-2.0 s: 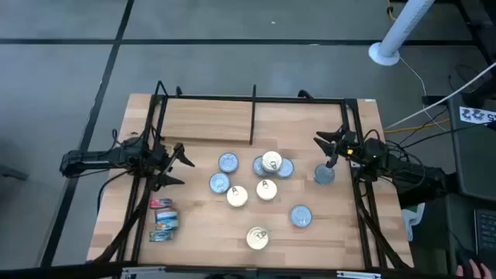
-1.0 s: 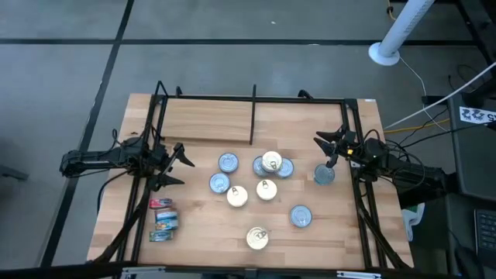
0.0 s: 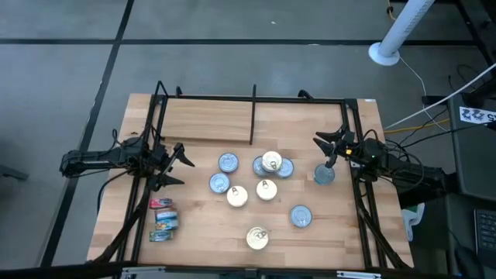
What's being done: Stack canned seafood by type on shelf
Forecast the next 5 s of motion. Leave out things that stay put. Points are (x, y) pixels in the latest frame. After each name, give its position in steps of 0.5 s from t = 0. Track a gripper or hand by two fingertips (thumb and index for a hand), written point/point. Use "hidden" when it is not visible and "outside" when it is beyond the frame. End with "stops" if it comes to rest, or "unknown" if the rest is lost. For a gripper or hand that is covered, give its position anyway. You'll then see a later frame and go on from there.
robot's left gripper: (194, 168)/(184, 184) (195, 166)/(185, 183) (194, 158)/(187, 176) (193, 137)/(191, 152) (198, 133)/(197, 148) (207, 133)/(208, 148) (228, 133)/(231, 149) (244, 136)/(247, 153) (244, 136)/(247, 153) (245, 141)/(247, 159) (247, 146)/(247, 165)
robot's right gripper: (313, 139)/(316, 134) (313, 140)/(315, 134) (313, 140)/(315, 134) (318, 138)/(320, 132) (307, 136)/(310, 130) (287, 146)/(288, 134) (286, 166)/(282, 157) (284, 168)/(280, 162) (282, 168)/(279, 163) stops

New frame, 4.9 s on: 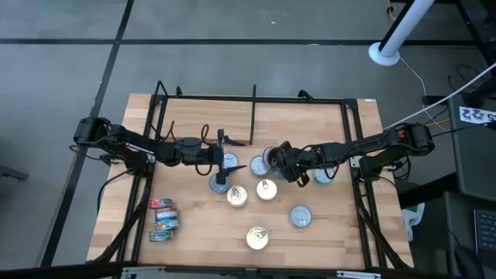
gold pull-tab can: (271, 157) (270, 157) (270, 157) (270, 157) (271, 157) (271, 157) (271, 157) (271, 157) (271, 157) (269, 154) (253, 147)
robot's left gripper: (246, 147)/(247, 166) (253, 145)/(253, 165) (264, 151)/(270, 163) (255, 156)/(265, 161) (259, 157)/(268, 161) (259, 155)/(269, 158) (264, 156)/(273, 159) (265, 157)/(272, 159) (266, 158)/(271, 160) (262, 155)/(267, 158) (241, 145)/(246, 149)
robot's right gripper: (280, 167)/(280, 166) (280, 166)/(280, 166) (280, 166)/(280, 166) (280, 166)/(280, 166) (280, 166)/(280, 166) (280, 166)/(280, 166) (280, 166)/(280, 166) (280, 166)/(280, 166) (280, 166)/(279, 164) (280, 164)/(277, 158) (286, 161)/(284, 154)

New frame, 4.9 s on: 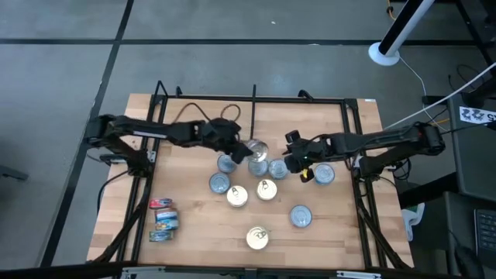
gold pull-tab can: (257, 150) (236, 135) (240, 130) (240, 127) stops
robot's left gripper: (247, 148)/(252, 152) (227, 135)/(233, 137) (234, 133)/(240, 132) (232, 128)/(239, 127) (230, 128)/(238, 128) (227, 130)/(235, 130) (232, 138)/(237, 141) (235, 145)/(238, 151) (238, 158)/(240, 164) (247, 167)/(247, 176) (248, 170)/(248, 180)

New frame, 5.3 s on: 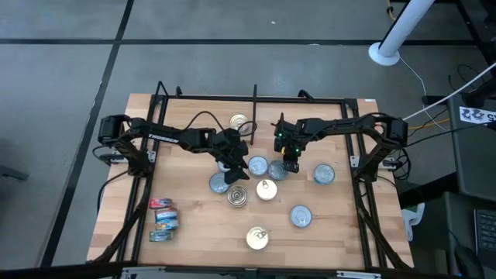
silver-blue can: (277, 170) (278, 168) (279, 167) (278, 165) (277, 164) (277, 164) (275, 166) (273, 169) (271, 170) (270, 171) (267, 173)
silver-blue can: (258, 166) (258, 166) (258, 166) (258, 166) (257, 166) (257, 166) (255, 166) (253, 165) (250, 165) stops
robot's left gripper: (248, 169)/(249, 179) (260, 162)/(259, 176) (260, 160)/(260, 173) (260, 158)/(260, 172) (259, 156)/(262, 167) (262, 156)/(267, 165) (262, 154)/(267, 163) (259, 157)/(266, 164) (261, 161)/(268, 168) stops
robot's right gripper: (284, 164)/(284, 162) (284, 163)/(284, 163) (284, 162)/(284, 162) (280, 155)/(280, 155) (279, 154)/(279, 154) (278, 154)/(278, 154) (276, 155)/(276, 155) (275, 157)/(275, 157) (272, 161)/(272, 161) (270, 163)/(270, 163) (268, 166)/(268, 166)

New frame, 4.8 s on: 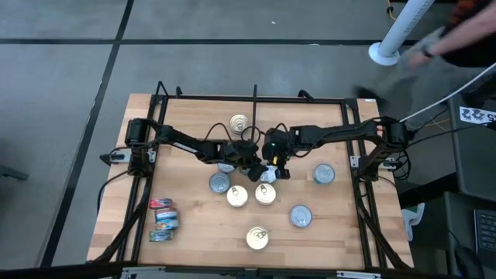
silver-blue can: (268, 173) (266, 174) (265, 173) (264, 172) (259, 169) (247, 161) (234, 150) (221, 132) (218, 128) (215, 125) (216, 123)
hand on the left: (408, 60)/(405, 68) (311, 12)/(300, 28) (250, 15)/(246, 26) (189, 18)/(191, 25) (153, 19)/(159, 24) outside outside outside outside outside outside
robot's left gripper: (262, 162)/(268, 170) (262, 166)/(267, 174) (260, 169)/(265, 177) (261, 170)/(264, 175) (261, 168)/(264, 171) (260, 168)/(262, 172) (241, 151)/(244, 154) (219, 128)/(223, 130) (216, 125)/(221, 126) (214, 121)/(219, 122) (217, 121)/(223, 121)
robot's right gripper: (269, 164)/(269, 164) (266, 166)/(266, 166) (265, 165)/(265, 165) (263, 163)/(263, 163) (263, 164)/(262, 161) (269, 159)/(268, 152) (282, 146)/(281, 138) (289, 141)/(289, 133) (288, 148)/(288, 141) stops

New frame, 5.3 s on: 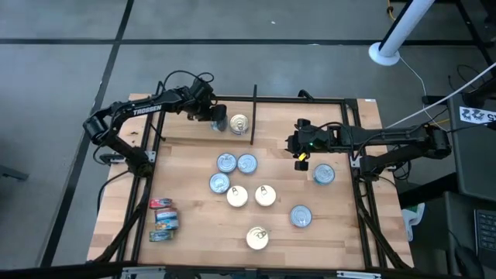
robot's left gripper: (217, 120)/(222, 120) (216, 120)/(222, 120) (213, 122)/(219, 123) (212, 123)/(218, 124) (210, 124)/(217, 125) (207, 123)/(217, 123) (217, 116)/(226, 117) (229, 130)/(234, 136) (244, 158)/(243, 170) (251, 167)/(249, 179) (231, 166)/(232, 177)

